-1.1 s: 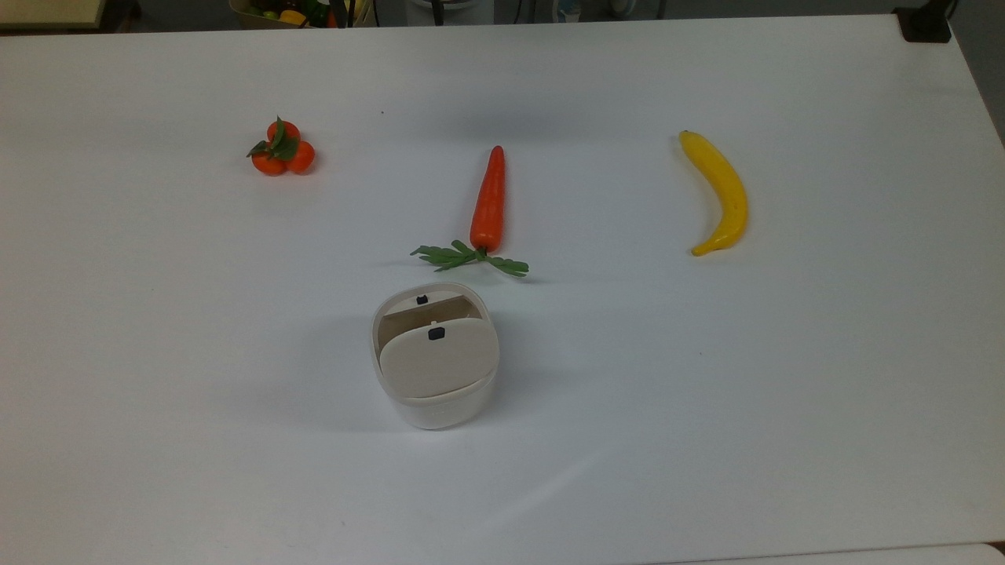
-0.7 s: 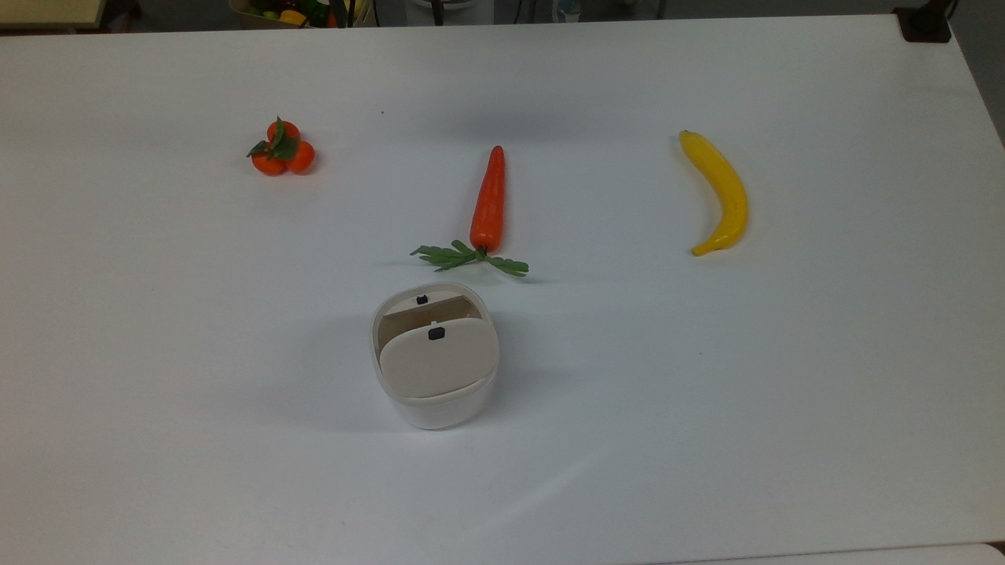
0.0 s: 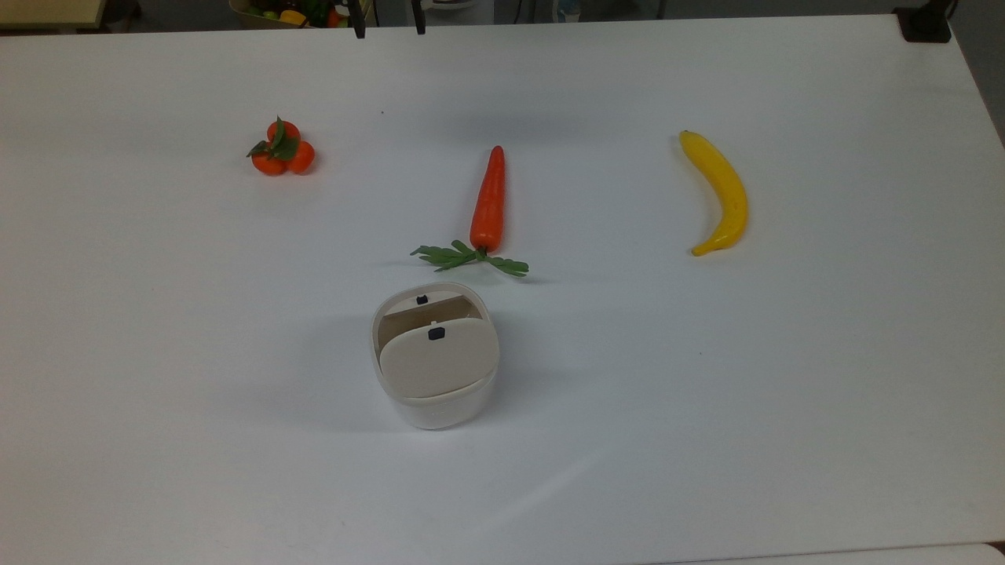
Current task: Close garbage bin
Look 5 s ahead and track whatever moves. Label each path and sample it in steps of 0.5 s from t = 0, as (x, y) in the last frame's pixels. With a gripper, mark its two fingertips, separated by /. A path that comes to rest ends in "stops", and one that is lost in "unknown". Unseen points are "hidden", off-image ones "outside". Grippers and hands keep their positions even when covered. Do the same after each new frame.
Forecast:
white garbage bin lid: (438, 358) (438, 358) (438, 358) (438, 358) (438, 358) (438, 358) (438, 358) (436, 350) (434, 342) stops
gripper: (365, 37)/(419, 33) (400, 44)/(401, 44) (390, 117)/(391, 117) (367, 210)/(368, 210) (387, 293)/(388, 293) (413, 352)/(414, 352) (424, 361)/(425, 361) (417, 348)/(418, 348) (403, 321)/(404, 321) (413, 313)/(414, 313) (416, 312)/(417, 312)

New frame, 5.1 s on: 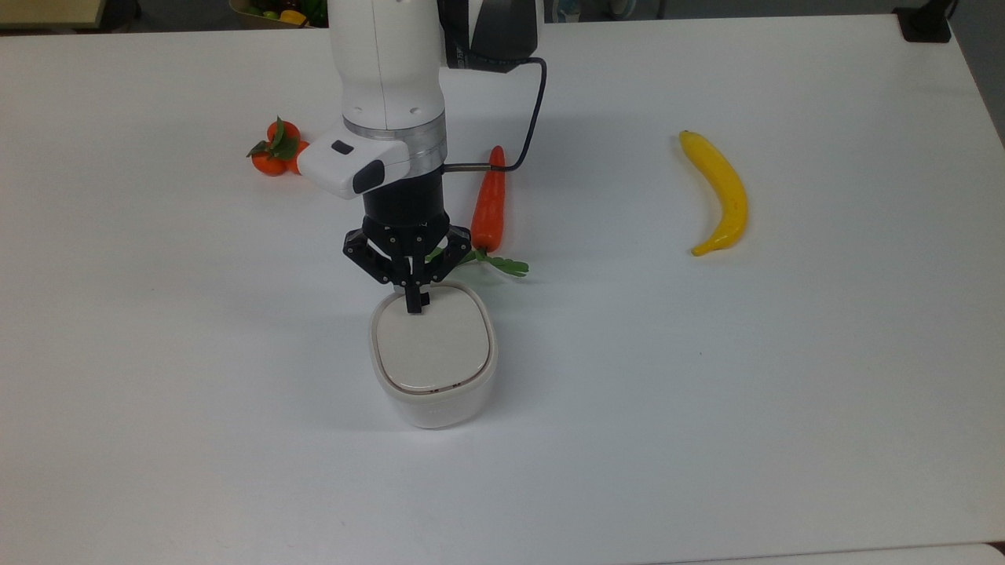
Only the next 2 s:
gripper: (416, 312)/(417, 312) (412, 305)/(413, 305) (374, 181)/(423, 180) (352, 17)/(441, 13) (351, 14)/(441, 10)

